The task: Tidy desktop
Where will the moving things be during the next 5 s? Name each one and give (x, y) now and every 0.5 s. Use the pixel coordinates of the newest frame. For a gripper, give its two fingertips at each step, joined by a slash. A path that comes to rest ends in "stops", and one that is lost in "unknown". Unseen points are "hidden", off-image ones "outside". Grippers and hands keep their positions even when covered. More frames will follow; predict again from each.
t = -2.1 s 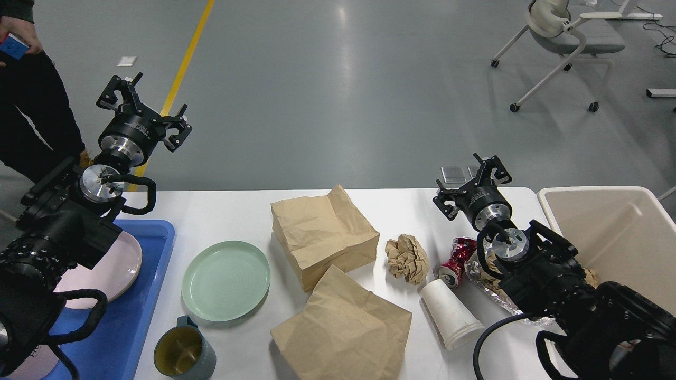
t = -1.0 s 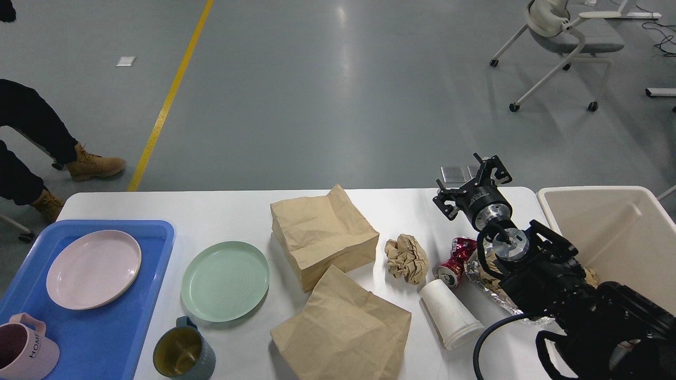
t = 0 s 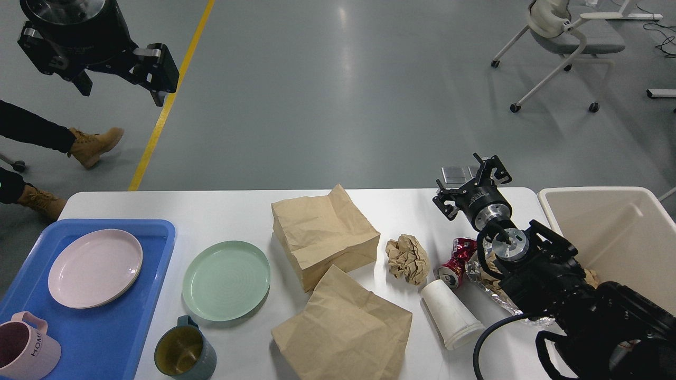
robot's left gripper: (157, 102)/(90, 91) (184, 117)/(120, 107) (200, 124)/(136, 116) (153, 236)/(90, 226) (127, 273)/(70, 267) (148, 297)/(96, 290) (174, 328)/(127, 320) (174, 357)/(127, 351) (176, 355)/(129, 352) (176, 353)/(129, 356) (172, 356)/(154, 358)

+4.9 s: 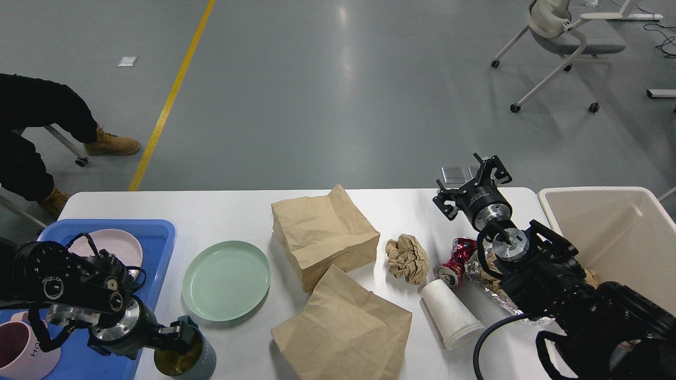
dark teal mug: (185, 351) (180, 351) (178, 348) (183, 342) (173, 295) (143, 192) (99, 174) (45, 266) (46, 306) (77, 321) (92, 331)
robot's left gripper: (177, 351)/(147, 354) (159, 365)/(159, 365) (153, 358)/(153, 358) (164, 353)/(164, 353) (146, 305)/(146, 305) (109, 174)/(109, 174) (66, 175)/(66, 175) (6, 291)/(6, 291) (20, 318)/(20, 318) (54, 331)/(54, 331) (70, 340)/(70, 340)

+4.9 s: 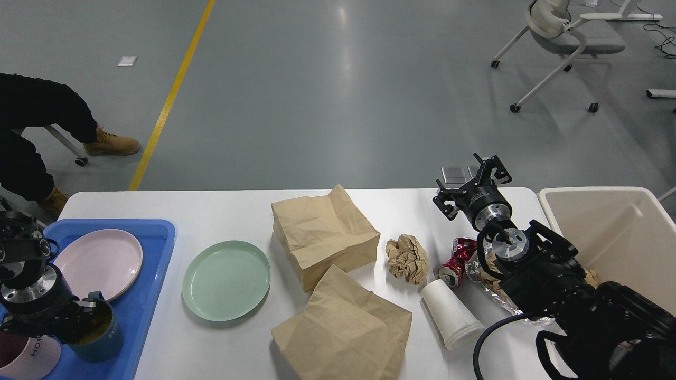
robot's left gripper: (67, 339)/(67, 339) (85, 342)/(64, 346) (86, 332)/(31, 345) (82, 176)/(22, 187) (129, 86)/(68, 94) (136, 91)/(73, 97) (179, 211)/(128, 220) (186, 268)/(140, 281) (187, 276)/(147, 295) (183, 281)/(144, 301) (200, 282)/(164, 303)

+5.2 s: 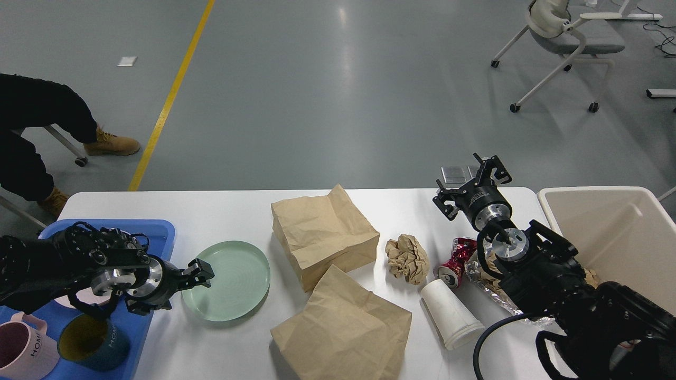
light green plate: (226, 281) (226, 281) (226, 281) (227, 288) (234, 292) (202, 244) (163, 199) (124, 154) (96, 199) (96, 231) (90, 245)
robot's left gripper: (204, 284)/(169, 304) (201, 293)/(178, 305) (195, 300)/(182, 307) (188, 310)/(188, 310) (190, 309)/(190, 309) (156, 246)/(156, 246) (119, 122)/(119, 122) (67, 191)/(67, 191) (41, 236)/(41, 236) (55, 267)/(55, 267) (54, 280)/(54, 280)

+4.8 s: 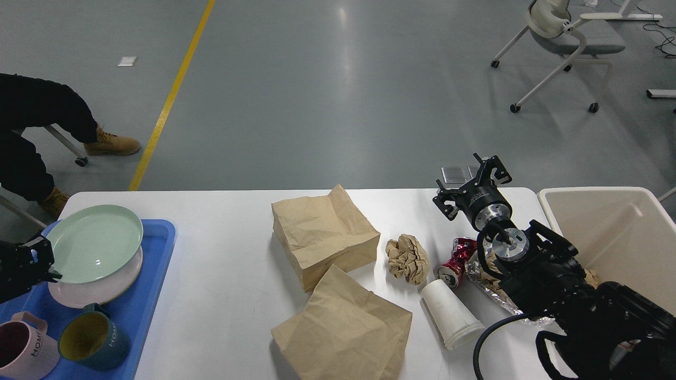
light green plate: (93, 244) (84, 248) (90, 259) (94, 263) stops
robot's left gripper: (53, 277)/(53, 277) (46, 282)/(46, 282) (53, 292)/(51, 294) (74, 273)/(48, 311) (49, 265)/(20, 305) outside outside outside/(13, 94) (25, 68)/(61, 110) (51, 65)/(93, 100) (133, 97)/(171, 124)

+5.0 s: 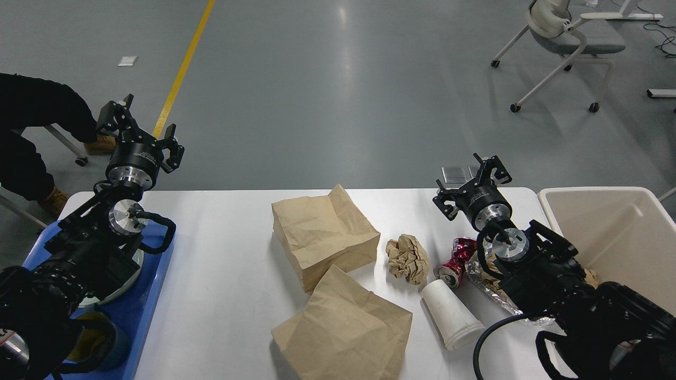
robot's left gripper: (134, 98)/(172, 125) (162, 119)/(197, 144) (166, 122)/(202, 147) stops
robot's right gripper: (471, 154)/(438, 178) (471, 154)/(438, 178) (471, 154)/(438, 178) (471, 154)/(438, 178) (471, 154)/(438, 178) (471, 154)/(438, 178) (471, 143)/(438, 168) (461, 83)/(425, 111) (466, 58)/(429, 88) outside/(503, 16) outside/(536, 9)

